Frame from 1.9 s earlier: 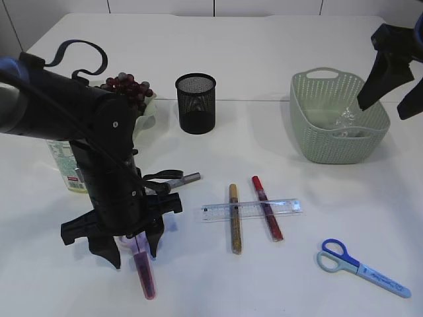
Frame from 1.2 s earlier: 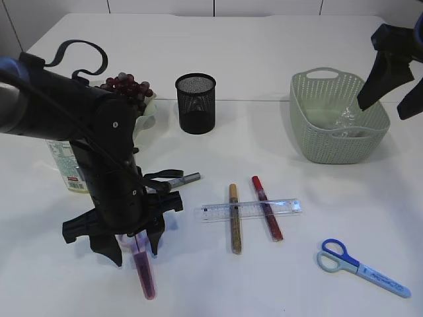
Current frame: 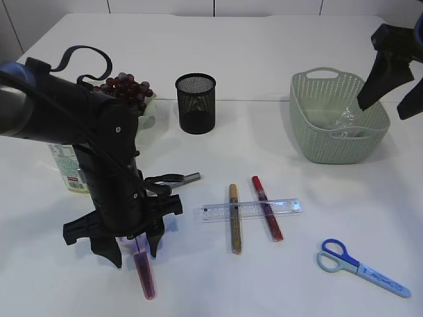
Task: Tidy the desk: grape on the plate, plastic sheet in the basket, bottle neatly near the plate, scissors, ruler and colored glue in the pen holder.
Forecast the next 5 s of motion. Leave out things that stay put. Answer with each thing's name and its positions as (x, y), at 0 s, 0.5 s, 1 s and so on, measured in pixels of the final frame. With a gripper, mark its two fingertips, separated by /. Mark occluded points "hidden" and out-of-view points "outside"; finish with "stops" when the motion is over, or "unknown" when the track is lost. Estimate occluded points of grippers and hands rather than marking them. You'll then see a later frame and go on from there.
robot's left gripper: (122, 262)/(151, 253) (123, 259)/(151, 250) (125, 260)/(152, 251) (125, 259)/(152, 250) (131, 260)/(157, 250) (129, 263)/(155, 254) (129, 263)/(154, 255) (130, 266)/(154, 259) (136, 262)/(150, 259) (133, 262)/(146, 263) (128, 262)/(139, 266)

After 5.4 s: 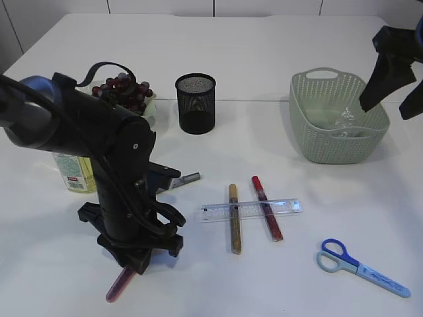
pink scissors: (133, 267) (133, 268) (134, 268) (135, 266) (135, 259) (136, 252) (147, 220) (170, 188) (192, 151) (192, 96) (188, 39)
robot's left gripper: (129, 265)/(143, 270) (129, 266)/(144, 271) (133, 267)/(143, 270) (130, 269)/(141, 273) (127, 267)/(137, 270) (131, 254)/(142, 257) (145, 220)/(155, 222) (165, 190)/(175, 191) (186, 155)/(196, 156) (218, 90)/(227, 91) (188, 34)/(197, 34)
robot's right gripper: (365, 105)/(400, 113) (365, 105)/(400, 113) (365, 105)/(401, 113) (369, 106)/(404, 113) (369, 107)/(405, 114) (369, 107)/(405, 114) (370, 107)/(406, 114) (372, 108)/(408, 114) (379, 110)/(415, 114) stops

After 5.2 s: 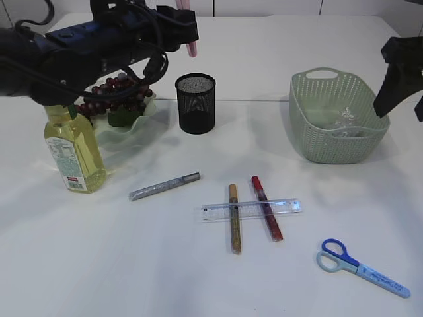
pink scissors: (186, 16) (203, 17) (202, 27) (199, 43) (198, 56) (198, 71) (198, 74) (195, 97) (193, 99) stops
robot's left gripper: (185, 19)/(194, 18) (203, 18)/(212, 19) (197, 33)/(205, 34) (199, 46)/(206, 47) (195, 57)/(202, 58) (194, 70)/(202, 71) (195, 76)/(202, 77) (192, 75)/(205, 77) (180, 55)/(194, 57) (147, 54)/(165, 54) (111, 71)/(132, 72)
robot's right gripper: (380, 110)/(417, 114) (382, 111)/(419, 114) (385, 112)/(421, 114) (387, 112)/outside (387, 112)/outside (387, 112)/outside (387, 112)/outside (387, 112)/outside (387, 112)/outside (387, 112)/outside (362, 122)/(392, 115)

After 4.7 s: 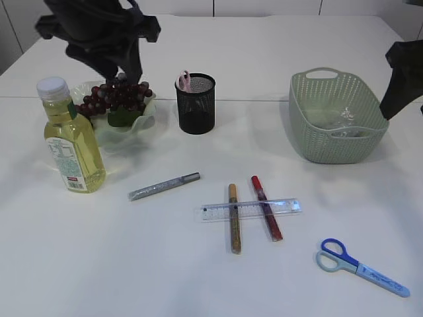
robot's left gripper: (114, 75)/(134, 76) (118, 59)/(139, 59) (74, 47)/(96, 47) (62, 62)/(83, 62) (61, 63)/(83, 63) (61, 63)/(81, 63) (60, 62)/(79, 63) (57, 62)/(75, 63) stops
robot's right gripper: (386, 113)/(422, 114) (349, 141)/(375, 130) (406, 230)/(422, 206) (377, 242)/(391, 219) (364, 258)/(376, 236) (360, 264)/(370, 241) (357, 276)/(367, 253) (357, 286)/(365, 261) (356, 284)/(363, 262) stops

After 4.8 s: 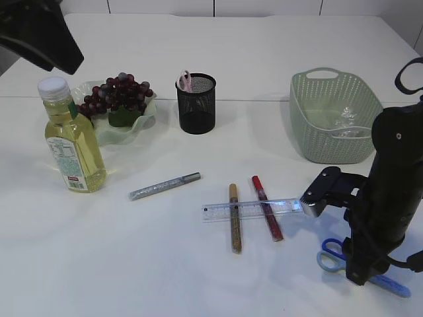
blue scissors: (362, 268) (362, 268) (362, 268) (362, 268) (362, 269) (362, 269) (362, 269) (362, 269) (361, 270) (356, 274) (343, 235)
robot's right gripper: (356, 282)/(364, 261) (357, 282)/(365, 260) (358, 284)/(366, 263) (358, 279)/(365, 267) (357, 276)/(367, 268) (356, 274)/(367, 265) (355, 273)/(366, 264) (354, 273)/(365, 266) (352, 273)/(363, 267) (349, 277)/(359, 271) (336, 234)/(347, 230)

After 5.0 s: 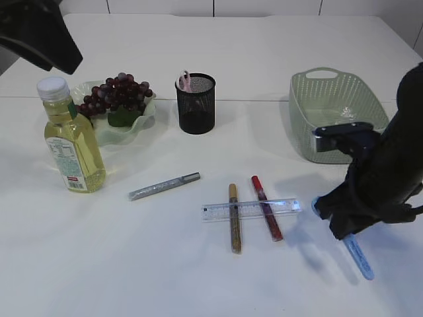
blue scissors: (343, 235) (296, 165) (255, 94) (227, 51) (210, 42) (198, 52) (196, 56) (195, 60) (195, 64) (194, 72) (193, 77)
robot's left gripper: (54, 61)/(72, 63) (56, 58)/(74, 61) (66, 41)/(84, 43) (58, 23)/(76, 26) (59, 13)/(77, 18) (68, 24)/(85, 30) (71, 18)/(89, 24) (75, 24)/(93, 30) stops
robot's right gripper: (336, 234)/(347, 230) (280, 166)/(291, 161) (243, 87)/(254, 84) (214, 47)/(225, 44) (199, 40)/(209, 37) (190, 50)/(199, 46) (187, 56)/(196, 52) (187, 59)/(196, 55) (187, 64)/(196, 60) (185, 76)/(194, 71) (185, 76)/(193, 71)

